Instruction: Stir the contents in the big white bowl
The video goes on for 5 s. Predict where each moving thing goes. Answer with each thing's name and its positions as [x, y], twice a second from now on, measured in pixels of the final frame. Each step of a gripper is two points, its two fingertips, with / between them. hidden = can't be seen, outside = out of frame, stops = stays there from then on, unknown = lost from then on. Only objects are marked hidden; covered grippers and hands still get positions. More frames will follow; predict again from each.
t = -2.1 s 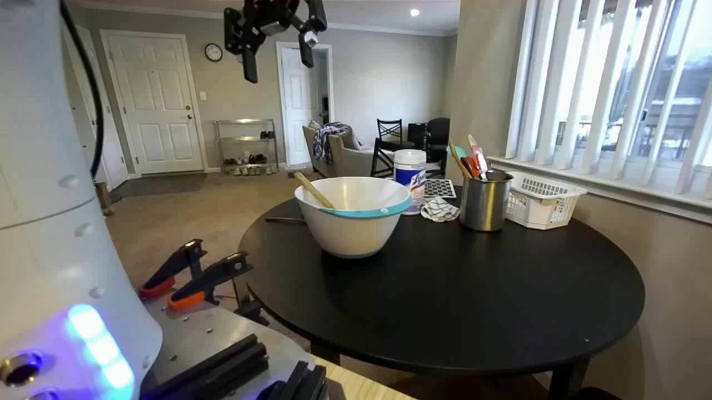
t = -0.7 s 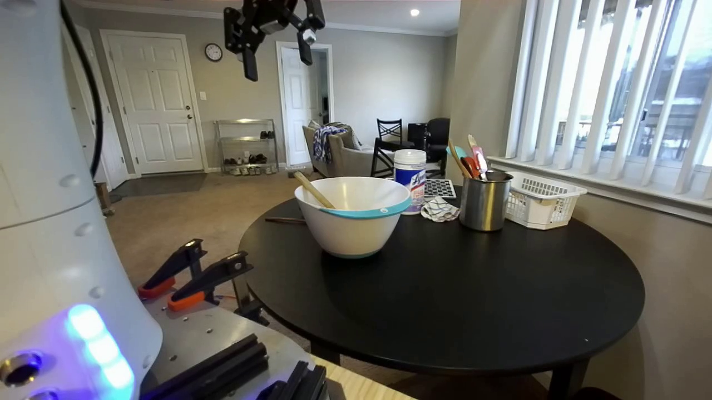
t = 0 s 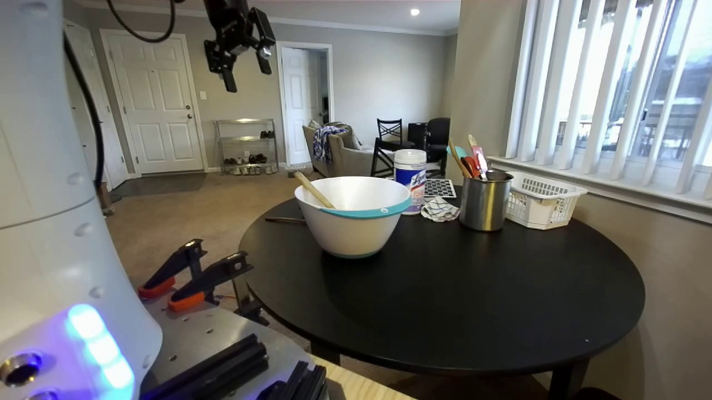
gripper: [267, 74]/[236, 91] [286, 102]/[258, 117] [286, 116]/[259, 129] [287, 115]/[259, 129] [280, 124]/[254, 138] [288, 145]/[265, 162] [301, 157]/[279, 176] [308, 164]/[291, 183] [309, 170]/[296, 188] [307, 171]/[298, 186] [302, 177]/[299, 182]

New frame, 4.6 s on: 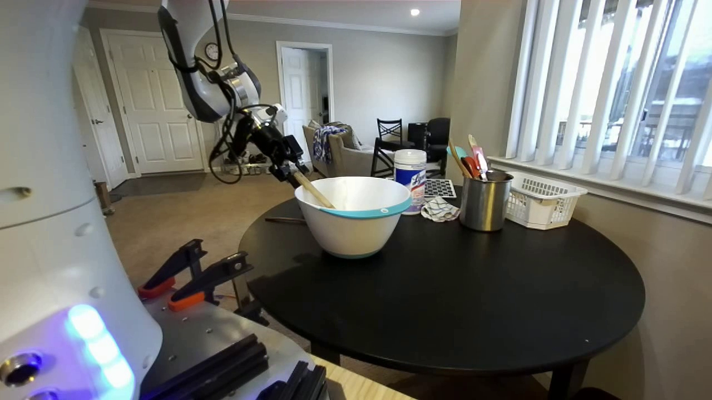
gripper: [307, 172]/[299, 186] [302, 177]/[300, 180] [301, 170]/[300, 173] [301, 166]/[299, 168] [299, 171]/[298, 173] [300, 174]/[298, 177] [302, 168]/[294, 180] [303, 163]/[292, 180] [304, 170]/[299, 178] [302, 175]/[301, 177] [302, 168]/[300, 170]

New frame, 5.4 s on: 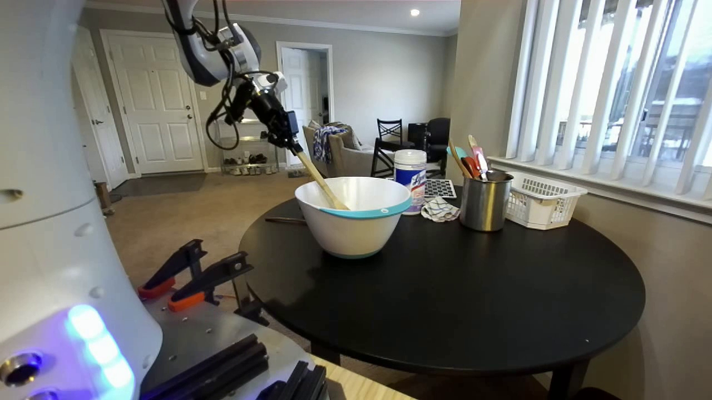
wooden spoon: [327, 191] [325, 189] [323, 184] [328, 186] [334, 187] [342, 192] [349, 193] [357, 186] [358, 181] [351, 181] [344, 184]
gripper: [301, 151]/[299, 153] [309, 143]/[307, 145] [311, 137]/[309, 138] [314, 133]/[312, 133] [324, 137]/[321, 137] [327, 143]/[325, 143] [334, 147]/[332, 147] [338, 138]/[336, 139] [342, 133]/[339, 133] [336, 138]/[334, 139] [330, 139]/[327, 138]

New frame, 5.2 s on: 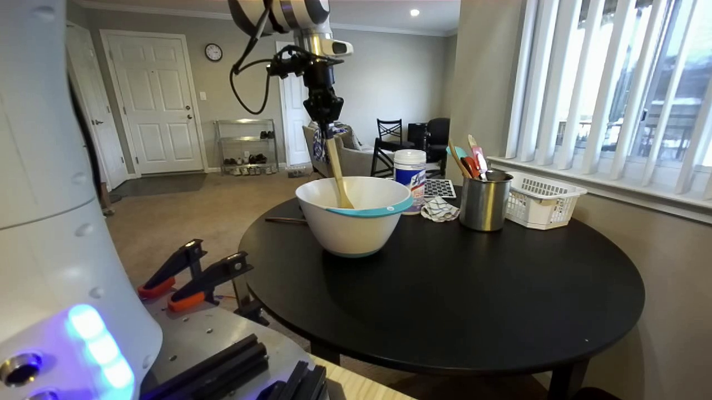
wooden spoon: [340, 184] [333, 187] [327, 190] [333, 188] [340, 187] [340, 184] [331, 185] [321, 189] [315, 189] [325, 183] [336, 182]
gripper: [329, 138]/[326, 138] [315, 143]/[312, 143] [307, 142]/[304, 142] [312, 139]/[309, 140] [320, 140]/[317, 142] [319, 140]/[316, 141] [310, 141]/[308, 142] [305, 145]/[302, 145] [298, 143]/[294, 144] [306, 138]/[303, 139] [308, 133]/[305, 135]

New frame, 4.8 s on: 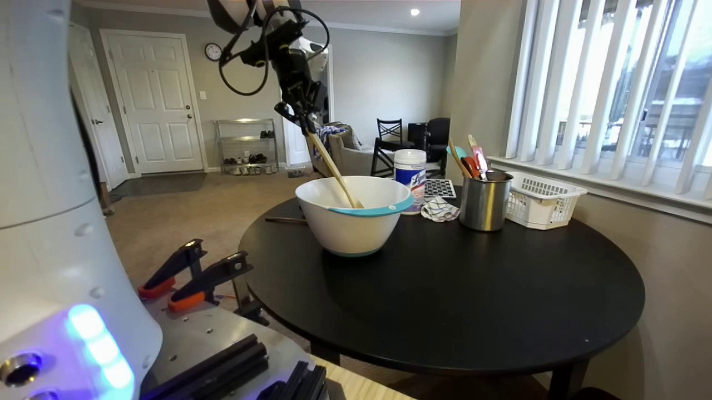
wooden spoon: [338, 179] [333, 187] [329, 195] [337, 196] [345, 199] [334, 199] [319, 197] [312, 195] [316, 196] [333, 198] [348, 196]
gripper: [312, 133]/[309, 135] [300, 141]/[296, 143] [301, 154]/[298, 156] [311, 158]/[308, 160] [313, 163]/[310, 165] [302, 163]/[298, 165] [294, 156]/[290, 157] [285, 154]/[281, 155] [286, 155]/[282, 155] [298, 160]/[295, 161] [314, 159]/[311, 161]

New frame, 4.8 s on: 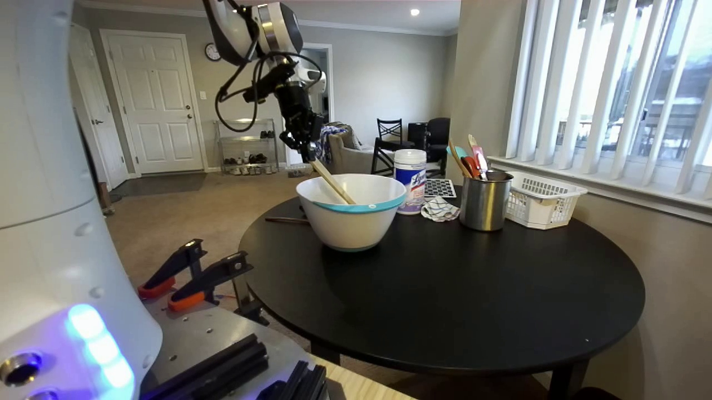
wooden spoon: [347, 198] [348, 194] [336, 193] [321, 194] [322, 189] [326, 181] [322, 181] [317, 186] [318, 193] stops
gripper: [312, 161]/[309, 163] [313, 156]/[310, 158] [307, 155]/[304, 157] [295, 154]/[291, 155] [295, 151]/[291, 152] [304, 137]/[300, 139] [303, 138]/[298, 140] [302, 153]/[297, 155] [294, 155]/[290, 157] stops

